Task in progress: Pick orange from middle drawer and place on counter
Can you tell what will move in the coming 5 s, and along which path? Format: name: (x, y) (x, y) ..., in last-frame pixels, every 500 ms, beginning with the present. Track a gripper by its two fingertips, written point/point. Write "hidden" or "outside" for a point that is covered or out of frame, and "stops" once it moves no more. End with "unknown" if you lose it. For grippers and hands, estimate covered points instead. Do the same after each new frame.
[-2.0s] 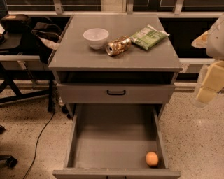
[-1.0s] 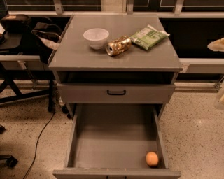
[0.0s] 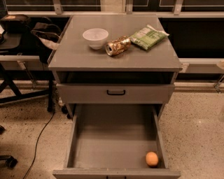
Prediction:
robot gripper: (217, 64)/(221, 120) (208, 76)/(205, 126) (202, 80)/(198, 128) (199, 87)/(196, 135) (196, 93)/(191, 141) (193, 100)/(184, 147) (192, 103)/(182, 149) (191, 106)/(177, 150) (187, 108)/(169, 150) (181, 110)/(161, 149) (174, 114)/(155, 150)

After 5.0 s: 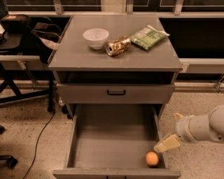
robot gripper: (174, 114)/(155, 150) (175, 117)/(155, 151) (175, 121)/(154, 153) (170, 124)/(156, 159) (166, 125)/(156, 161) (159, 125)/(156, 163) (149, 125)/(156, 163) (149, 126)/(156, 164) (151, 128)/(156, 165) (151, 129)/(155, 166) (151, 130)/(155, 167)

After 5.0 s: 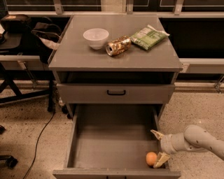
orange: (152, 159) (152, 159) (152, 159) (150, 157) (146, 149) (146, 149) (146, 148) (146, 143) (147, 137) (147, 132) (148, 129)
robot gripper: (151, 130)/(155, 167) (150, 131)/(153, 167) (149, 132)/(151, 167) (148, 134)/(150, 164) (147, 141)/(147, 156) (147, 141)/(147, 156) (147, 141)/(147, 155) (147, 135)/(147, 150) (147, 129)/(148, 144) (147, 123)/(150, 140) (147, 120)/(151, 137)

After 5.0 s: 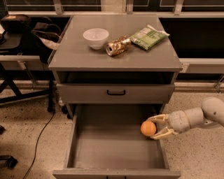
orange: (148, 129) (148, 127) (151, 118) (153, 107) (154, 94) (153, 92) (151, 87) (151, 76) (152, 67) (153, 59) (152, 54)
robot gripper: (147, 120)/(151, 137) (147, 117)/(151, 135) (149, 109)/(153, 128) (152, 97)/(155, 118) (154, 84)/(154, 105) (154, 82)/(153, 103) (153, 78)/(150, 98) (155, 67)/(149, 86) (156, 59)/(149, 77) (157, 52)/(149, 68) (156, 48)/(149, 63)

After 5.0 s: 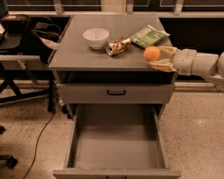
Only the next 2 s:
orange: (152, 54) (150, 52) (149, 49) stops
robot gripper: (156, 48)/(149, 63) (155, 45)/(147, 60) (155, 43)/(147, 57) stops

